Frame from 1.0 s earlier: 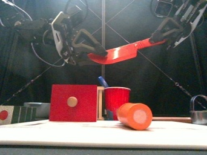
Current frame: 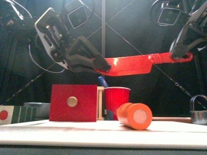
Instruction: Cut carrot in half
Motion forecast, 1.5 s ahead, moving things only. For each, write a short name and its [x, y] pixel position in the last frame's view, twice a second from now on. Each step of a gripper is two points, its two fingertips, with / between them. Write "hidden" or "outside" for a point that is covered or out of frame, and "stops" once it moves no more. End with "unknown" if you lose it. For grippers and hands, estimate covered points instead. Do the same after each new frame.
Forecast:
red plastic knife: [140, 64] [148, 88] [146, 92] [142, 101]
orange toy carrot: [135, 116] [135, 116] [135, 116] [129, 116]
left gripper: [110, 69]/[105, 71] [114, 91]/[109, 91] [113, 98]/[108, 97] [105, 105]/[102, 104]
right gripper: [174, 58]/[172, 55] [186, 84]/[182, 82] [182, 85]/[178, 83] [180, 100]/[175, 97]

